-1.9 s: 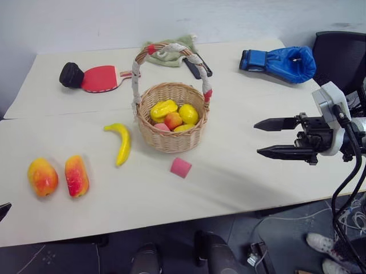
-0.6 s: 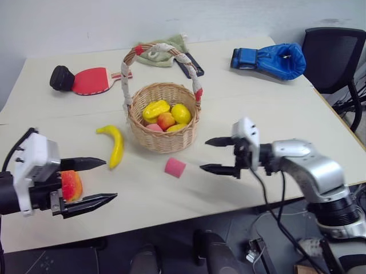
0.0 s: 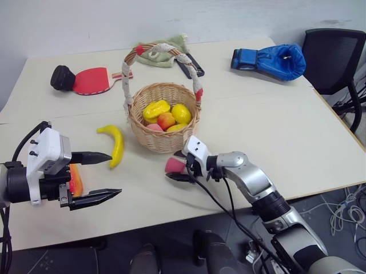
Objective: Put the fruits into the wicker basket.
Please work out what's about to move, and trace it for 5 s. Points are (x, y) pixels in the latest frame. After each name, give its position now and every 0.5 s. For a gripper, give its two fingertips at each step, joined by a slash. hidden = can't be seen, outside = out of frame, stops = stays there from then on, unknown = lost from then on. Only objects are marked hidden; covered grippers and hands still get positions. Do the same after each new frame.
pink foam cylinder: (175, 167) (221, 153) (294, 143) (298, 146) (301, 150) (306, 153) (314, 157) (317, 159) (317, 159) (311, 155) (307, 152)
plump orange-yellow mango: hidden (45, 176) (54, 171) (60, 168) (66, 164) (70, 160) (78, 154) (82, 148) (153, 119) (199, 115) (203, 116)
slender red-orange mango: (70, 179) (77, 176) (85, 171) (91, 168) (97, 166) (100, 164) (106, 161) (109, 159) (108, 160) hidden (100, 164)
yellow banana: (115, 144) (122, 142) (128, 140) (135, 139) (141, 138) (145, 136) (151, 135) (154, 134) (153, 134) (149, 134) (145, 135)
wicker basket with handle: (164, 105) (171, 105) (178, 105) (186, 105) (193, 104) (198, 104) (205, 104) (209, 104) (210, 104) (205, 102) (199, 101)
left gripper: (113, 158)/(122, 190) (135, 147)/(142, 181) (157, 143)/(161, 177) (129, 137)/(141, 163) (102, 131)/(121, 150) (84, 142)/(102, 148) (87, 147)/(99, 146) (89, 150)/(96, 142) (156, 119)/(170, 123) (203, 109)/(214, 110) (145, 120)/(158, 125)
right gripper: (173, 154)/(165, 175) (220, 147)/(212, 157) (293, 140)/(284, 143) (295, 112)/(281, 123) (296, 83)/(278, 104) (252, 93)/(240, 123) (227, 103)/(221, 139) (213, 108)/(209, 145) (237, 104)/(224, 134) (263, 105)/(243, 130) (245, 109)/(230, 138)

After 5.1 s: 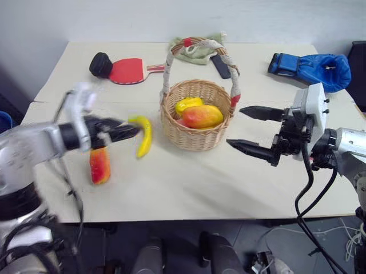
slender red-orange mango: (100, 164) (104, 162) (101, 163) (129, 140) (188, 99) (193, 98) (191, 103) (188, 105) stops
yellow banana: (145, 135) (149, 134) (146, 135) (148, 134) (148, 134) (147, 135) (148, 134) (146, 135) (142, 131) (153, 117) (192, 100)
left gripper: (129, 123)/(142, 129) (91, 161)/(98, 159) (110, 160)/(118, 156) (134, 140)/(141, 137) (193, 101)/(200, 99) (189, 107)/(197, 104) (160, 128)/(169, 124) (150, 140)/(158, 139) (145, 137)/(150, 135) (152, 125)/(158, 125) (186, 105)/(193, 111)
right gripper: (239, 110)/(226, 140) (219, 122)/(216, 158) (223, 119)/(218, 153) (226, 119)/(218, 151) (232, 117)/(219, 149) (232, 115)/(218, 147) (222, 116)/(211, 147) (217, 119)/(207, 150) (220, 120)/(208, 151) (223, 118)/(211, 149) (227, 117)/(213, 147)

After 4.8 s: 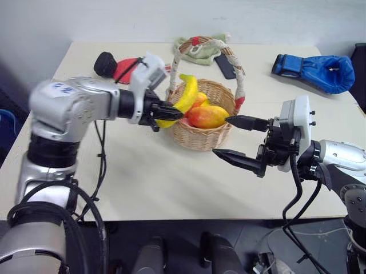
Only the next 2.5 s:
plump orange-yellow mango: (208, 117) (206, 117) (203, 117) (201, 115) (217, 112) (304, 111)
slender red-orange mango: (190, 105) (186, 105) (182, 103) (178, 102) (193, 96) (292, 89)
yellow banana: (183, 103) (205, 95) (198, 96) (192, 96) (206, 96) (305, 94)
wicker basket with handle: (204, 101) (201, 100) (198, 100) (196, 99) (216, 95) (310, 96)
left gripper: (177, 110)/(184, 115) (201, 98)/(207, 103) (175, 95)/(180, 113) (169, 89)/(177, 108) (177, 79)/(186, 99) (183, 79)/(191, 96)
right gripper: (224, 119)/(212, 150) (231, 114)/(215, 143) (242, 97)/(219, 113) (235, 90)/(221, 96) (252, 89)/(245, 91) (352, 102)/(343, 104)

